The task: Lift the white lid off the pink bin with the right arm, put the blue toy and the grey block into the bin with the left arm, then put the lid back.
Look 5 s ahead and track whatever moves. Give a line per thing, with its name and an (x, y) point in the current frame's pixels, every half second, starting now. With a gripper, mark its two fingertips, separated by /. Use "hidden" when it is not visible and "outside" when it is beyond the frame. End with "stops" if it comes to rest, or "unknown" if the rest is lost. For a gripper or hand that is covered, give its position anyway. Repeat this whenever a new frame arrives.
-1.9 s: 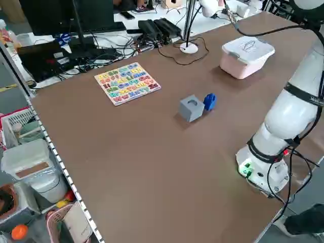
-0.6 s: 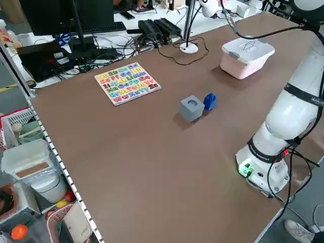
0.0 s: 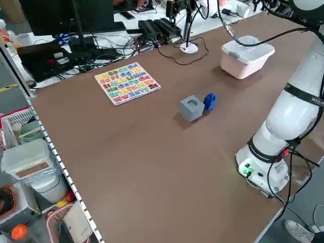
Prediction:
white lid with handle: (248, 49) (248, 49) (248, 49) (248, 49) (248, 49) (248, 49) (250, 46) (252, 41) (261, 22) hidden hidden
blue toy: (210, 102) (210, 102) (210, 102) (210, 102) (210, 102) (210, 101) (208, 92) (204, 77) (214, 45) (226, 40) (239, 42)
left gripper: (169, 27)/(175, 25) (187, 56)/(196, 52) (206, 86)/(218, 79) (208, 95)/(219, 88) (206, 98)/(218, 91) (208, 100)/(215, 95) (206, 91)/(212, 87) (202, 75)/(208, 72) (213, 43)/(218, 39) (226, 38)/(230, 35) (239, 40)/(243, 37)
right gripper: (254, 12)/(268, 15) (250, 22)/(263, 26) (246, 32)/(259, 37) (244, 43)/(256, 47) (245, 44)/(253, 47) (247, 45)/(251, 47) (250, 42)/(252, 43) (253, 36)/(255, 37) (262, 17)/(265, 18) outside outside

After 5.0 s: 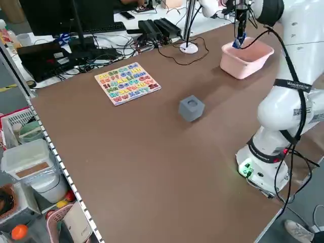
grey block with hole: (191, 108) (191, 108) (191, 108) (191, 108) (191, 108) (191, 108) (191, 108) (191, 109) (193, 104) (202, 72) (211, 40)
left gripper: (239, 40)/(243, 37) (228, 41)/(231, 38) (217, 42)/(220, 38) (207, 55)/(211, 51) (199, 78)/(203, 72) (194, 94)/(199, 88) (194, 100)/(199, 95) (194, 105)/(199, 101) (196, 99)/(199, 96) (205, 66)/(208, 64) (214, 33)/(217, 32)

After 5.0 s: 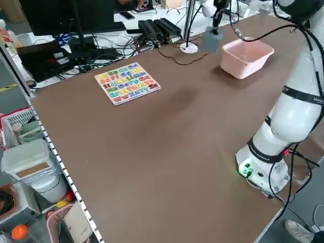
white lid with handle: hidden hidden hidden hidden (264, 18) (260, 26) (255, 35) (252, 41) (249, 46) stops
grey block with hole: (211, 40) (238, 40) (245, 51) (242, 62) (241, 62) (240, 62) (240, 62) hidden hidden hidden hidden
left gripper: (214, 33)/(217, 32) (240, 34)/(243, 33) (248, 34)/(252, 32) (234, 28)/(238, 25) (204, 14)/(207, 12) outside outside outside outside outside outside
right gripper: outside outside outside outside (265, 12)/(267, 13) (260, 20)/(262, 21) (255, 29)/(257, 30) (252, 36)/(254, 37) (249, 41)/(252, 42) stops

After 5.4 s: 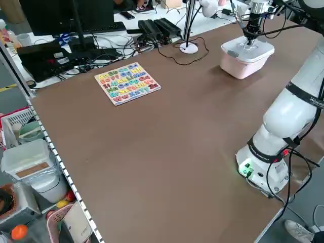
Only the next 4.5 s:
right gripper: (248, 45)/(251, 46) (247, 45)/(251, 46) (247, 43)/(253, 45) (249, 35)/(259, 36) (252, 26)/(266, 28) (253, 21)/(270, 22) outside outside outside outside

